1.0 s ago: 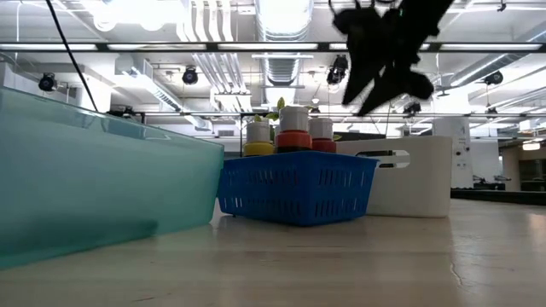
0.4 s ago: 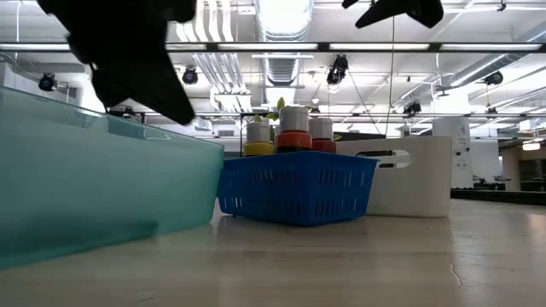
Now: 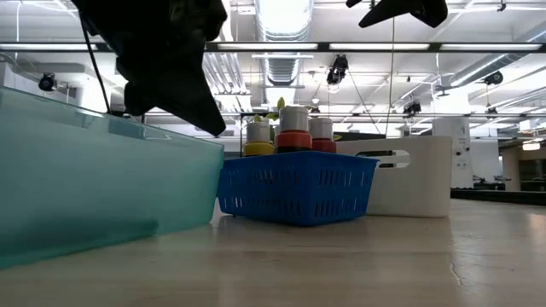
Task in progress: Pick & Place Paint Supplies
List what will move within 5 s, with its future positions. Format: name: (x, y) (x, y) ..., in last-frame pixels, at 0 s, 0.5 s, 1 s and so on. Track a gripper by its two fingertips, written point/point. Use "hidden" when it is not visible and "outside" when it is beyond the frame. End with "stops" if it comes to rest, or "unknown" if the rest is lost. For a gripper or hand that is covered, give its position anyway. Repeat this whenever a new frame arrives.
translucent teal bin: (101, 177) (101, 177) (108, 177) (116, 177) stops
robot's left gripper: (222, 132)/(222, 132) (208, 148)/(208, 148) (224, 168)/(224, 168) (242, 160)/(242, 160) (243, 114)/(243, 114) outside outside (160, 38)/(159, 38) (141, 88)/(141, 88) (140, 107)/(140, 107) (140, 108)/(140, 108)
robot's right gripper: (348, 10)/(359, 27) (349, 7)/(360, 25) (351, 4)/(362, 23) (352, 2)/(363, 21) (359, 10)/(370, 29) (384, 17)/(393, 37) outside outside outside outside outside/(399, 6)

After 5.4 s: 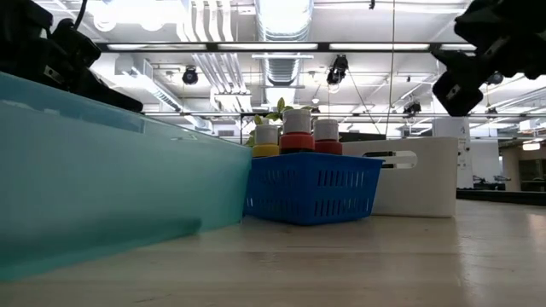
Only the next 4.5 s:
robot's right gripper: (454, 24)/(432, 53) (473, 53)/(450, 77) (472, 50)/(449, 67) stops

